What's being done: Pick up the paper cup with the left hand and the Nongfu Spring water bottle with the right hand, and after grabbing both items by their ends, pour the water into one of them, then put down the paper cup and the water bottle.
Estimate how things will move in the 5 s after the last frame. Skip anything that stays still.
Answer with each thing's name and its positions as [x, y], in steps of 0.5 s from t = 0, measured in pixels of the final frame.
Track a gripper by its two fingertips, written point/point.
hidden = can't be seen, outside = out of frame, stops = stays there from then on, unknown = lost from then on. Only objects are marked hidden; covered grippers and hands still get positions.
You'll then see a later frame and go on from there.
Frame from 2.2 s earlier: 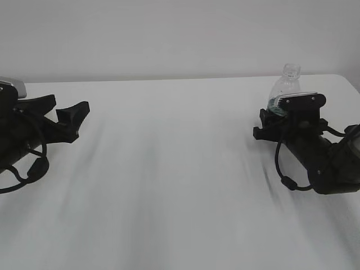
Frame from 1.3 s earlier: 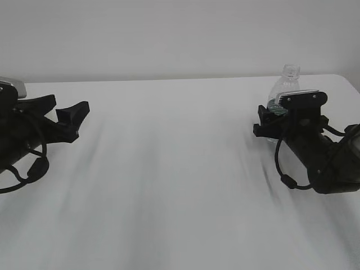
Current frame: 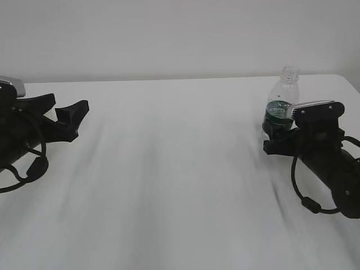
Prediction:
robot's left gripper: [54, 100]/[82, 105] [52, 96]/[80, 101] [26, 55]/[58, 59] outside/[32, 32] outside outside outside stops
robot's right gripper: [269, 126]/[295, 120] [280, 121]/[308, 115] [290, 99]/[321, 93] [299, 82]/[331, 76] [313, 66]/[348, 60] [332, 49]/outside outside outside outside outside outside

